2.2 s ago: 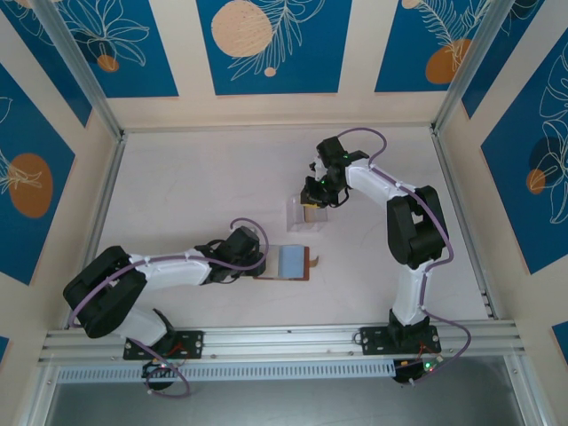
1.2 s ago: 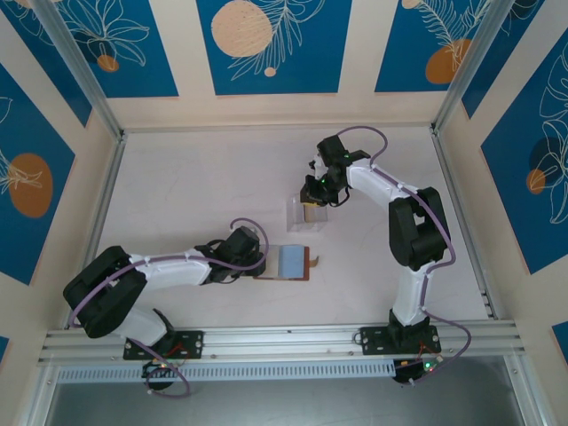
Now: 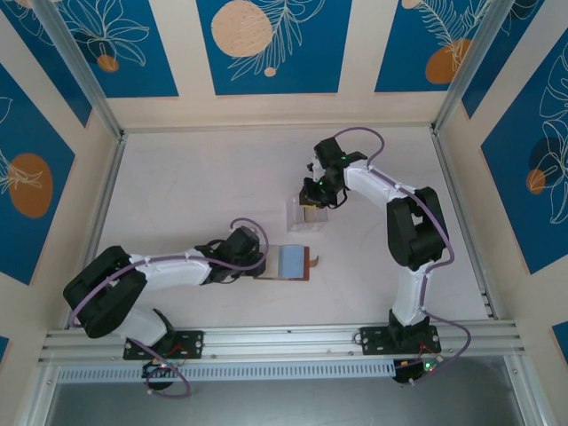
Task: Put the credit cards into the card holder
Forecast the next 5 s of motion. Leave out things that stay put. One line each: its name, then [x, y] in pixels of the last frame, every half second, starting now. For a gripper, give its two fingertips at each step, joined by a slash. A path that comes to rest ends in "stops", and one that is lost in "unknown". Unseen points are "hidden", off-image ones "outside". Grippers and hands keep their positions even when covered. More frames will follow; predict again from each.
gold credit card: [309, 212] [309, 212] [309, 212] [309, 212] [309, 212] [312, 213] [317, 213] [320, 213] [323, 213] stops
black credit card: [305, 213] [305, 213] [305, 213] [305, 213] [306, 213] [308, 213] [313, 214] [317, 215] [319, 214] [323, 214] [324, 215]
clear plastic card stand: [306, 213] [306, 213] [306, 213] [306, 213] [306, 213] [307, 214] [309, 215] [312, 216] [314, 216] stops
robot's left gripper: [252, 263]/[262, 263] [252, 263]/[262, 263] [252, 263]/[262, 263] [253, 263]/[262, 263] [253, 263]/[262, 263] [253, 263]/[262, 263] [246, 264]/[257, 264] [272, 232]/[282, 233] [307, 215]/[313, 216] [316, 214]/[318, 214] [324, 213]/[325, 213]
robot's right gripper: [302, 204]/[305, 205] [303, 204]/[306, 205] [303, 205]/[306, 205] [301, 206]/[304, 206] [303, 206]/[305, 206] [310, 205]/[311, 205] [318, 207]/[318, 208] [321, 211]/[321, 211] [327, 207]/[327, 207] [330, 210]/[330, 210] [331, 209]/[332, 209]

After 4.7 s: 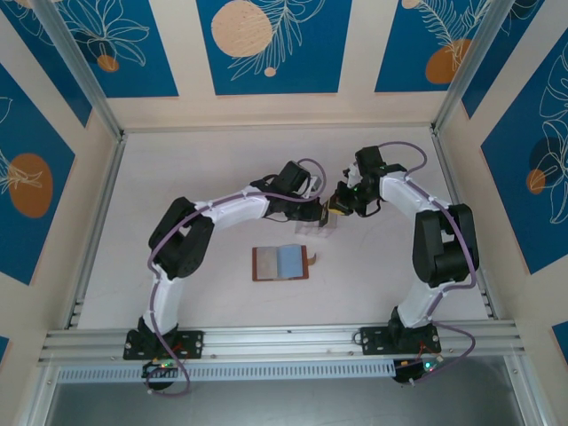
gold credit card: [327, 213] [328, 213] [329, 212] [330, 212] [331, 209] [299, 230] [289, 242] [287, 248] stops
robot's left gripper: [320, 215]/[321, 215] [325, 215]/[326, 215] [325, 217]/[326, 217] [324, 215]/[326, 215] [314, 190]/[318, 189] [262, 242]/[271, 243] [254, 258]/[264, 260] stops
robot's right gripper: [330, 209]/[331, 209] [332, 209]/[332, 209] [333, 208]/[334, 209] [336, 206]/[337, 207] [338, 203]/[338, 203] [303, 222]/[304, 222] [289, 243]/[289, 243] [289, 247]/[290, 247] [292, 252]/[293, 252] [290, 248]/[290, 248] [291, 247]/[291, 247]

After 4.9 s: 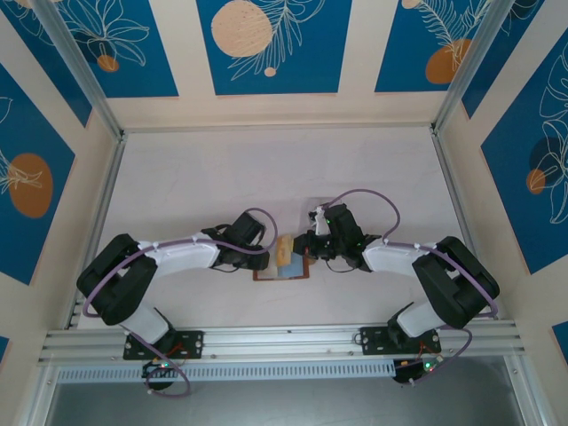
gold credit card: [284, 251] [285, 253] [284, 255] [284, 260] [283, 265] stops
robot's left gripper: [256, 261]/[265, 262] [256, 261]/[265, 262] [256, 261]/[265, 262] [256, 261]/[264, 262] [256, 261]/[264, 262] [256, 261]/[264, 262] [256, 261]/[264, 262] [256, 261]/[265, 262] [251, 260]/[260, 261] [267, 261]/[270, 262] [268, 262]/[271, 262]
robot's right gripper: [291, 247]/[291, 247] [292, 250]/[293, 250] [293, 253]/[293, 253] [290, 260]/[290, 260] [293, 266]/[294, 266] [293, 267]/[293, 267] [290, 258]/[290, 258] [285, 257]/[291, 258] stops

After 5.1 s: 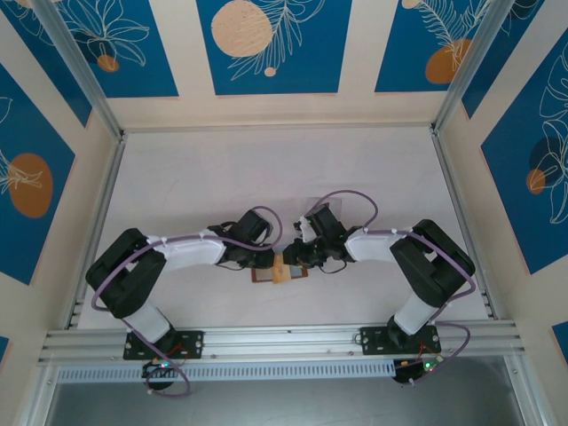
gold credit card: [280, 268] [280, 267] [279, 264] [276, 260] [275, 259] [274, 261] [274, 262] [273, 263] [270, 263] stops
robot's left gripper: [268, 262]/[271, 262] [268, 262]/[272, 262] [255, 260]/[262, 260] [242, 268]/[248, 268] [242, 267]/[247, 267] [251, 256]/[256, 257] [256, 266]/[262, 267] [253, 270]/[259, 271] [254, 270]/[259, 271] [255, 268]/[263, 269] [250, 262]/[252, 262]
robot's right gripper: [282, 261]/[287, 262] [281, 261]/[282, 261] [280, 258]/[280, 258] [278, 253]/[278, 253] [278, 253]/[278, 253] [276, 254]/[276, 255] [277, 256]/[277, 256] [277, 256]/[278, 256] [274, 255]/[274, 255] stops

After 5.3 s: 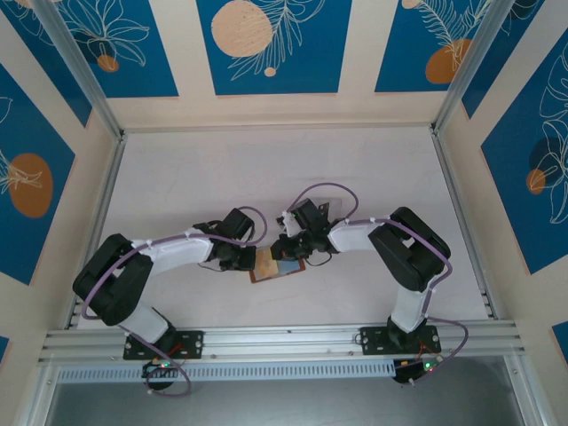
robot's right gripper: [271, 258]/[271, 258] [267, 258]/[268, 259] [269, 261]/[276, 261] [282, 261]/[282, 261] [278, 256]/[278, 256] [270, 256]/[271, 256] [284, 247]/[292, 245] [286, 254]/[292, 251] [286, 251]/[287, 251] [264, 253]/[272, 252] [275, 247]/[284, 247]

